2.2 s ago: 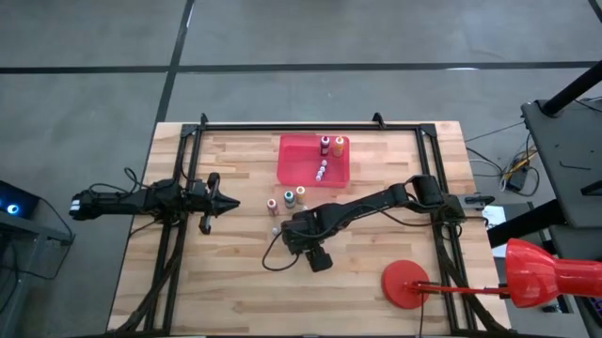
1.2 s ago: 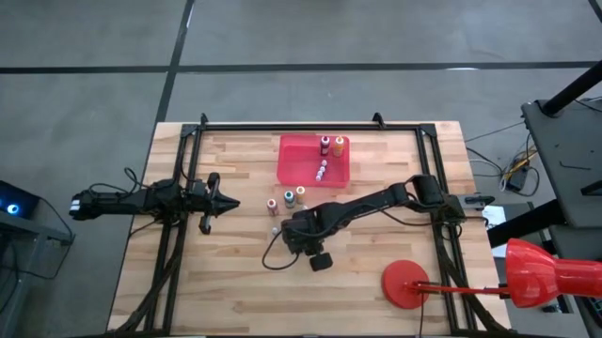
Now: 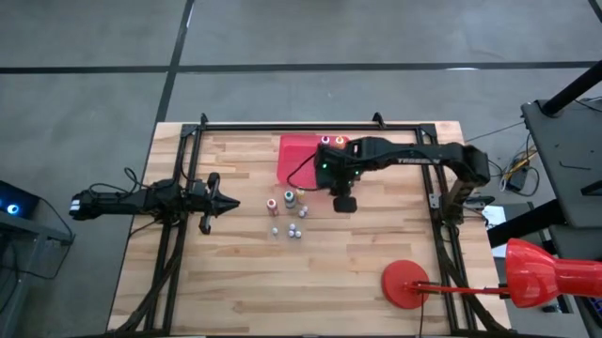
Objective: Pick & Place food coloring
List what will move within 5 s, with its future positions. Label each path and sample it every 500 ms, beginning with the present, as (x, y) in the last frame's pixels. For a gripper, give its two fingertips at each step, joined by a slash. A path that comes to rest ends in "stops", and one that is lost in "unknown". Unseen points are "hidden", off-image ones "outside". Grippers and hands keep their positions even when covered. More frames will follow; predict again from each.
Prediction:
robot's right gripper: (331, 193)/(330, 190) (334, 172)/(334, 169) (332, 168)/(333, 166) (331, 168)/(331, 166) (329, 165)/(330, 162) (331, 166)/(331, 164) (332, 166)/(333, 164) stops

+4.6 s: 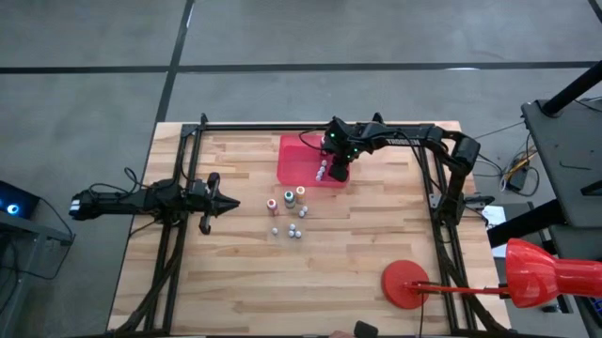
robot's right gripper: (333, 164)/(334, 161) (333, 165)/(335, 160) (333, 165)/(335, 160) (334, 163)/(336, 156) (332, 162)/(335, 155) (326, 192)/(326, 183) (326, 208)/(323, 199) (313, 213)/(311, 204) (309, 214)/(305, 206) stops

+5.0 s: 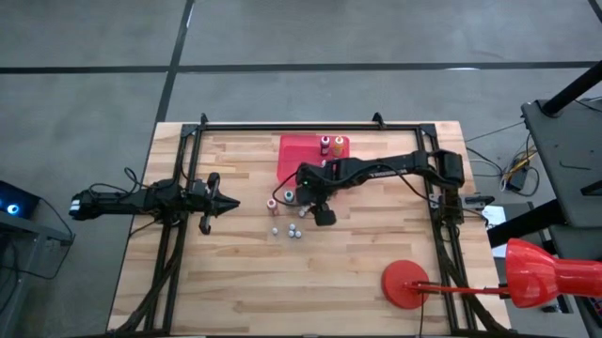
robot's right gripper: (307, 211)/(305, 203) (308, 211)/(307, 202) (307, 210)/(306, 202) (307, 211)/(306, 203) (306, 212)/(305, 204) (304, 211)/(305, 203) (308, 209)/(312, 202) (312, 204)/(317, 197) (309, 208)/(314, 201) (305, 209)/(310, 203) (302, 210)/(306, 204)

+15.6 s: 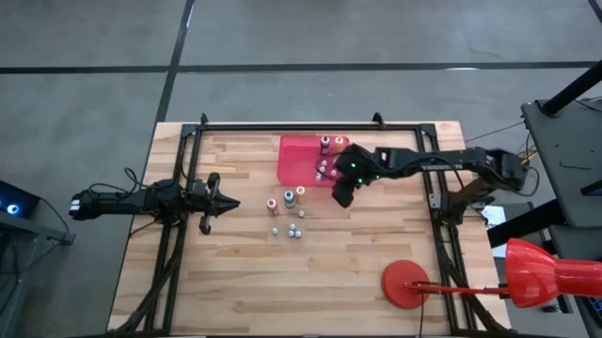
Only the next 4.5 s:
robot's right gripper: (332, 187)/(335, 183) (336, 199)/(336, 198) (332, 215)/(332, 215) (331, 209)/(331, 209) (354, 208)/(354, 208) (367, 208)/(367, 208) (372, 208)/(372, 208) (377, 207)/(377, 207) stops

